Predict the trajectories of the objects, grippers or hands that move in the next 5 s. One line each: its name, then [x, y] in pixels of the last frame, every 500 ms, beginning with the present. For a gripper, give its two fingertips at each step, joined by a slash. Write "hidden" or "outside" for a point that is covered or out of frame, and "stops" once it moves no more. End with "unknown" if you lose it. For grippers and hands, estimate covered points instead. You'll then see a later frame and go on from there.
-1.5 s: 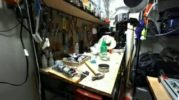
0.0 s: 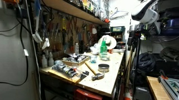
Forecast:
gripper: [133, 52]/[129, 51] [135, 54]/[130, 52] [135, 60]/[129, 57] [136, 63]/[129, 60] [135, 62]/[129, 60] [138, 67]/[131, 64] [136, 68]/[130, 66] [136, 69]/[130, 66] [133, 70]/[127, 67] [132, 72]/[126, 69] [132, 74]/[125, 71]

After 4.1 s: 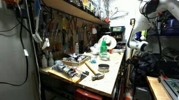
workbench tool drawer: [119, 82] [119, 82] [119, 82] [119, 82] [119, 82] [119, 82] [120, 83] [123, 83] [128, 84] [130, 85] [131, 85]
gripper: [133, 70]/[127, 68] [132, 73]/[125, 70] [131, 74]/[125, 70] [132, 73]/[125, 70] [129, 73]/[123, 69] [129, 74]/[123, 70] [130, 74]/[123, 71] [137, 74]/[129, 73] [149, 75]/[141, 75] [149, 67]/[141, 67] [144, 58]/[139, 58]

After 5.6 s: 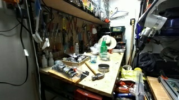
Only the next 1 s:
gripper: [138, 54]/[137, 53] [133, 47]/[132, 45] unknown

